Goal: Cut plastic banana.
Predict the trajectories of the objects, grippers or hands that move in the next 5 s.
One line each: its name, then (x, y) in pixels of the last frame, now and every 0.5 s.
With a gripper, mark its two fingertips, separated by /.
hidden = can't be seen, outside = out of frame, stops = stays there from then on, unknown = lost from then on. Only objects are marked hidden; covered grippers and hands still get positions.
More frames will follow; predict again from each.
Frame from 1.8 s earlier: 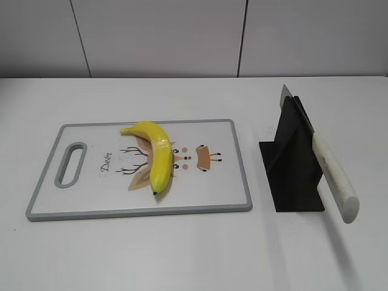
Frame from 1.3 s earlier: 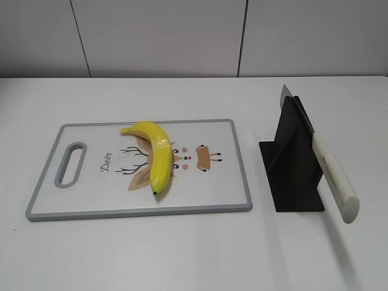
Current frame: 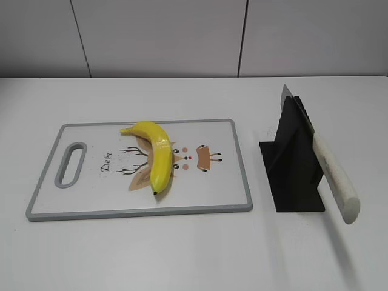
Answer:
white-handled knife: (318, 152) (318, 152) (320, 151) (325, 148) (331, 145) (333, 129) (320, 64) (283, 32) (228, 63) (183, 91) (180, 95)
robot's left gripper: outside outside outside outside outside outside outside outside outside (81, 49)/(81, 84) (114, 81)/(113, 107)
robot's right gripper: outside (385, 173)/outside (323, 193)/(361, 189) (308, 192)/(337, 191) (319, 199)/(332, 199) (342, 164)/(356, 164) (359, 51)/(373, 50) (309, 61)/(316, 55) (257, 85)/(258, 77) (234, 105)/(232, 97) (228, 109)/(226, 102)

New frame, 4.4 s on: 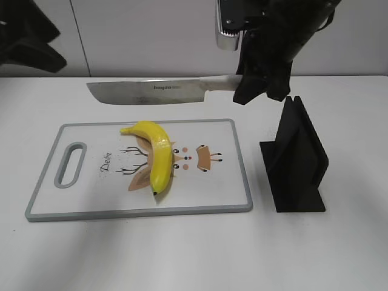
white-handled knife: (184, 89) (180, 96) (179, 89) (183, 127) (185, 137) (182, 109) (181, 89) (187, 98) (220, 71) (249, 68) (286, 71)
robot's left gripper: (61, 37)/(62, 74) (113, 77)/(112, 105) (116, 95)/(116, 96) (127, 139)/(127, 139) (134, 154)/(134, 154) (125, 119)/(125, 119) (116, 99)/(116, 100) (115, 61)/(118, 96) (7, 31)/(41, 49) outside outside
robot's right gripper: (236, 103)/(235, 95) (229, 110)/(228, 102) (225, 105)/(224, 98) (222, 142)/(221, 135) (226, 156)/(226, 150) (230, 121)/(228, 114) (231, 105)/(229, 98) (237, 110)/(236, 102) (250, 91)/(254, 85) (257, 85)/(265, 82) (289, 103)/(300, 103)

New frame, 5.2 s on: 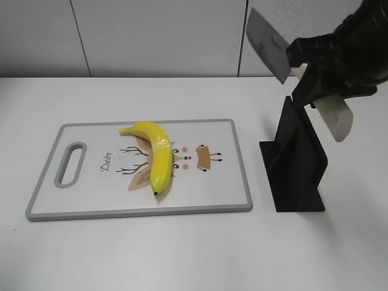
white-handled knife: (299, 73) (336, 91) (337, 110) (331, 123) (323, 144) (318, 152) stops
robot's right gripper: (297, 103)/(309, 104) (336, 125)/(349, 126) (336, 137)/(349, 138) (324, 157)/(336, 157) (325, 173)/(337, 173) (305, 177)/(342, 178) (355, 190)/outside outside outside stops

